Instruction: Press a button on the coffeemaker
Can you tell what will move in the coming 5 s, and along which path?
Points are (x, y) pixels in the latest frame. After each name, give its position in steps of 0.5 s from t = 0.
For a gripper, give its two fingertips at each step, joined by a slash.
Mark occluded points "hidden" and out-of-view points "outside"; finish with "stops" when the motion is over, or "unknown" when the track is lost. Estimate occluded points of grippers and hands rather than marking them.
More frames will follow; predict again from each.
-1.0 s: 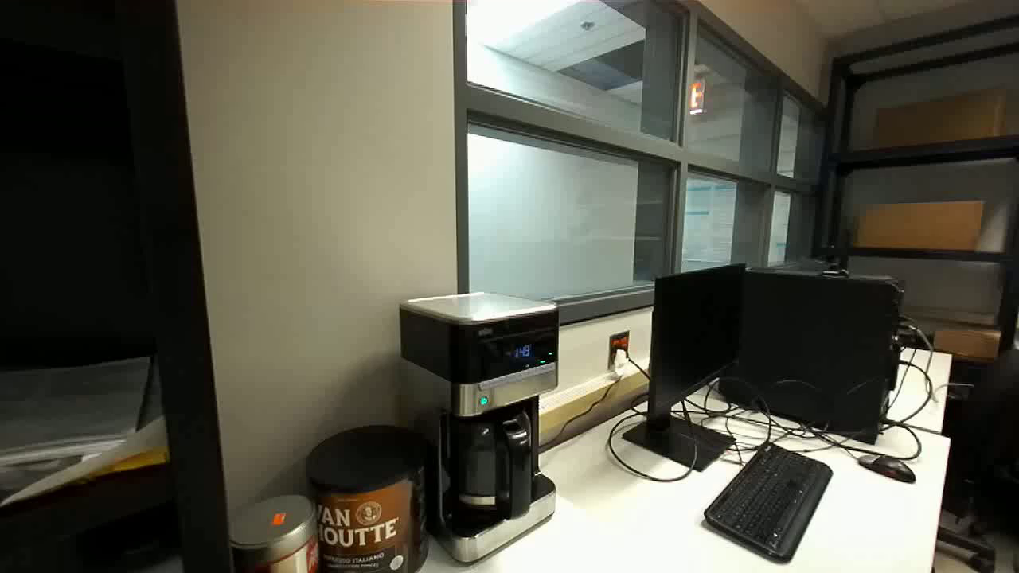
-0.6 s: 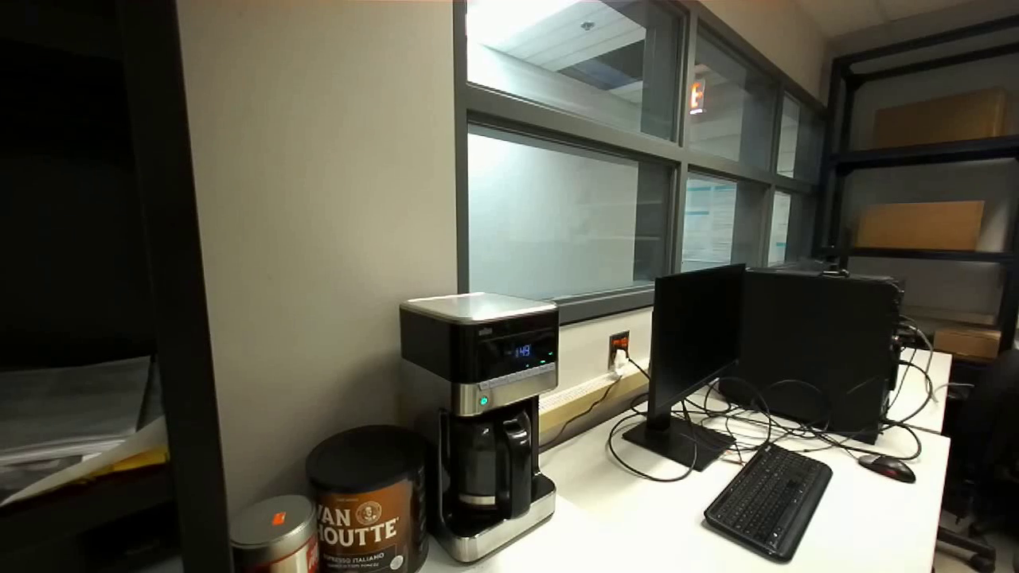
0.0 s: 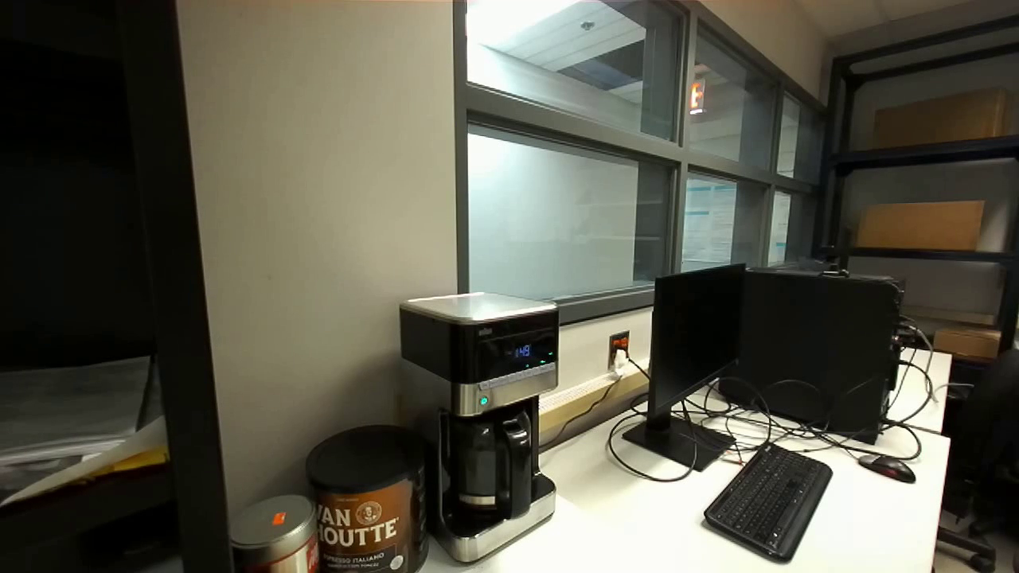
gripper: outside outside outside (893, 445)/(892, 446) (795, 410)/(795, 410) (743, 355)/(743, 355) (708, 338)/(708, 338) (685, 349)/(685, 349) (689, 357)/(688, 357) (686, 353)/(686, 354) (666, 361)/(665, 361)

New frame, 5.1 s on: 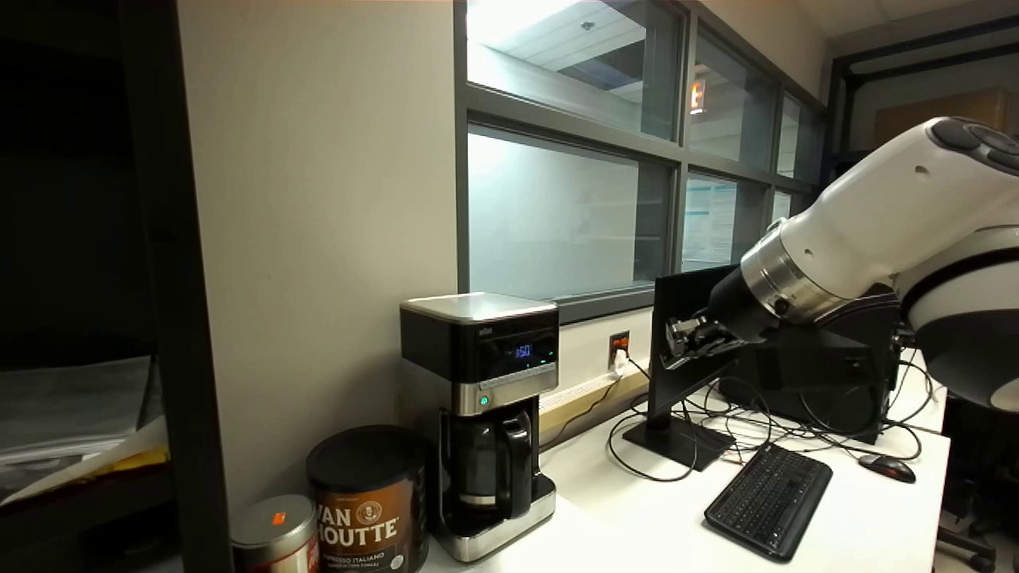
gripper: (665, 363)/(664, 363) (661, 358)/(660, 358) (631, 375)/(631, 375) (598, 373)/(597, 373) (561, 377)/(561, 377) (549, 378)/(549, 378) (546, 376)/(545, 376) (534, 385)/(533, 385) (520, 404)/(519, 404) (526, 428)/(526, 428) (542, 449)/(541, 450)

